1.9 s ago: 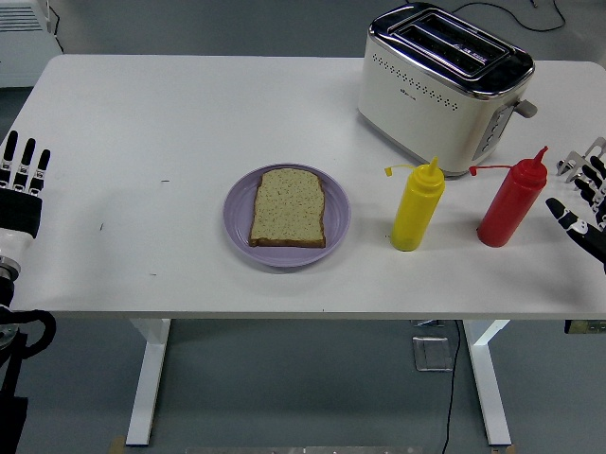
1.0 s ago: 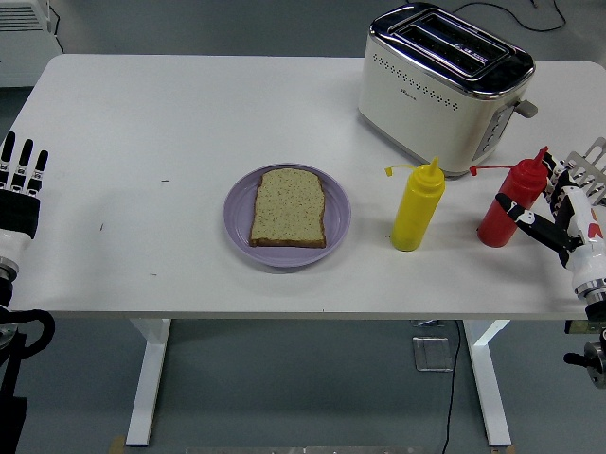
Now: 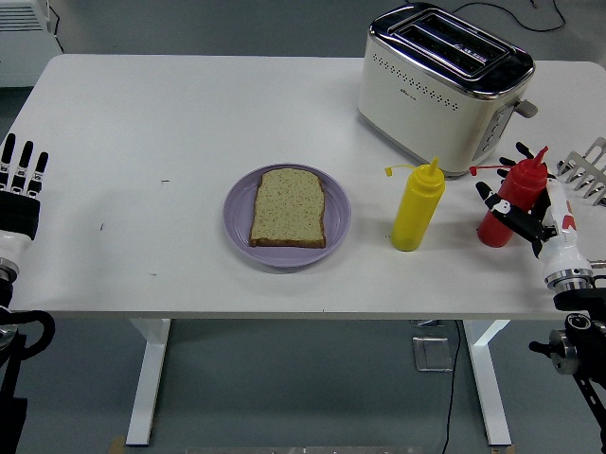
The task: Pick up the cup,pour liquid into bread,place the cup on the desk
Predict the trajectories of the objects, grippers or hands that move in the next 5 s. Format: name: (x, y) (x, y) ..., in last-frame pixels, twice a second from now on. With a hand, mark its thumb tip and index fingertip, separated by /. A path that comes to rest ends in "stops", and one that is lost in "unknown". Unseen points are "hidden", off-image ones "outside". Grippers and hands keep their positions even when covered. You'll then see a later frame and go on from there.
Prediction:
red squeeze bottle: (512, 201) (514, 201) (520, 200) (529, 190) (544, 147) (551, 60) (454, 55) (407, 66) (410, 51) (424, 23) (412, 49)
right robot hand: (478, 184)/(518, 145) (483, 183)/(501, 157) (496, 184)/(503, 167) (502, 169)/(508, 159) (511, 134)/(515, 121) (507, 69)/(511, 50) (425, 79)/(423, 23) (383, 95)/(363, 50) (383, 81)/(365, 35) (394, 57)/(375, 6) (384, 79)/(366, 31)

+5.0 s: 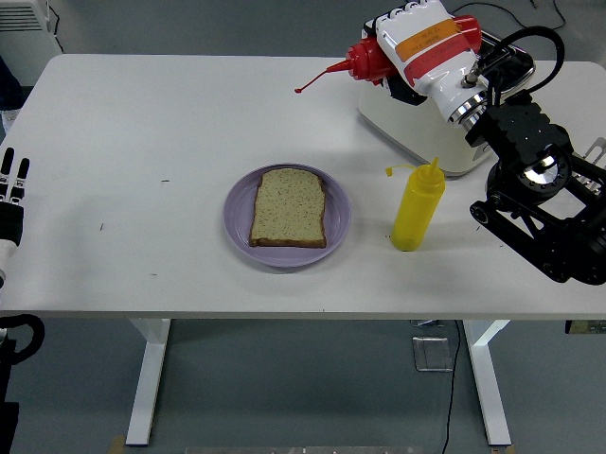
red squeeze bottle: (412, 49) (462, 8) (571, 17) (595, 61) (596, 110) (569, 149) (535, 174) (518, 189) (510, 195) stops
right robot hand: (384, 79)/(366, 31) (425, 32)/(423, 0) (543, 5)/(549, 0) (580, 19)/(587, 9) (586, 77)/(594, 59) (548, 127)/(556, 110) (511, 153)/(517, 138) (495, 168)/(500, 154) (487, 174)/(492, 160) stops

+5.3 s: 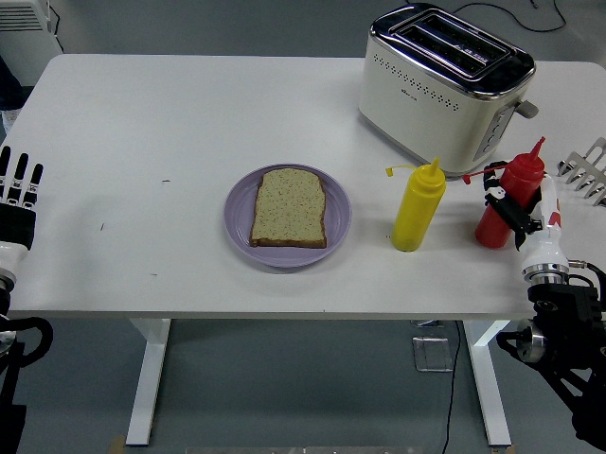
right robot hand: (489, 176)/(493, 163) (485, 187)/(490, 173) (484, 192)/(490, 170) (484, 190)/(503, 160) (481, 191)/(510, 156) (480, 197)/(517, 158) (476, 204)/(516, 161) (481, 204)/(525, 159) (492, 205)/(539, 158) (511, 204)/(561, 154) outside

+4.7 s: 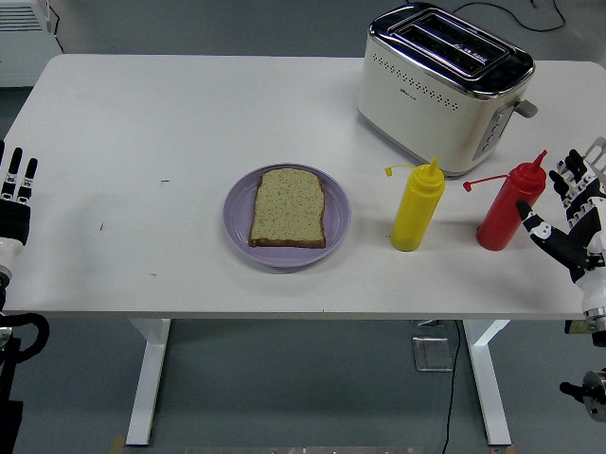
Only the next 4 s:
left robot hand: (0, 193)/(0, 146) (0, 194)/(0, 146) (0, 197)/(0, 150) (0, 196)/(0, 149) (0, 194)/(0, 146) (0, 192)/(0, 144) (0, 189)/(0, 142) (0, 180)/(0, 132) (0, 172)/(0, 125)

